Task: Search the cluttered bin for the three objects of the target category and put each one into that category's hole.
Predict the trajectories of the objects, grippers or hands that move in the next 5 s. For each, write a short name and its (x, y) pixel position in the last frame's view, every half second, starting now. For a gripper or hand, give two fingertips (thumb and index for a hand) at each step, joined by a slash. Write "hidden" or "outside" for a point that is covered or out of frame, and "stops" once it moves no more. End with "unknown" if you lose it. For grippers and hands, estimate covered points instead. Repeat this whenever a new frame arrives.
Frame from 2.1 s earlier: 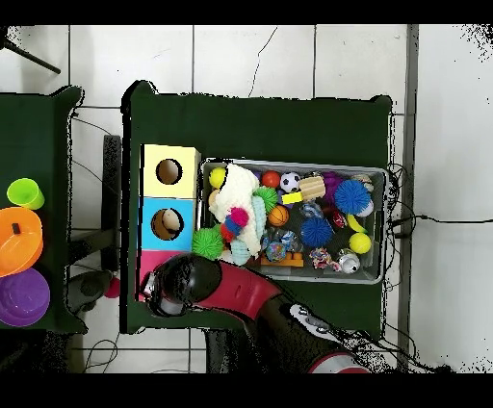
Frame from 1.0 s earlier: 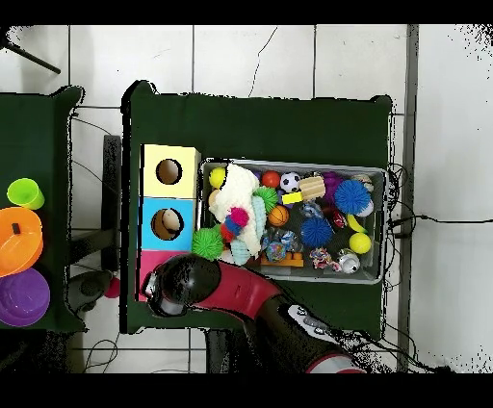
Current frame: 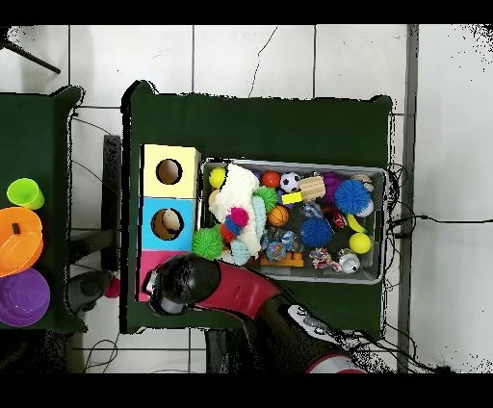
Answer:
red bowl with pink rim: hidden hidden hidden hidden hidden hidden hidden hidden hidden (1, 44) (0, 121)
gripper: (160, 289)/(160, 289) (161, 286)/(161, 287) (164, 278)/(164, 278) (156, 277)/(171, 281) (156, 275)/(171, 279) (158, 276)/(173, 279) (160, 273)/(176, 277) (172, 252)/(186, 258) (178, 232)/(192, 239) (173, 229)/(187, 236) (157, 252)/(172, 259)

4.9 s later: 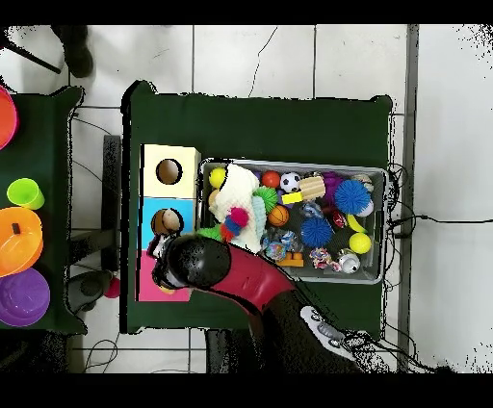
red bowl with pink rim: (0, 118) (0, 132) stops
human hand on the right: outside outside (33, 79)/(49, 70) outside (6, 75)/(19, 74) (14, 83)/(30, 79) (17, 82)/(32, 74) stops
gripper: (160, 246)/(175, 253) (157, 271)/(172, 275) (165, 280)/(181, 284) (168, 273)/(184, 278) (174, 250)/(188, 256) (167, 246)/(181, 253) (160, 257)/(174, 263) (157, 272)/(172, 278) (161, 279)/(176, 284) (168, 269)/(183, 275) (169, 267)/(182, 275)

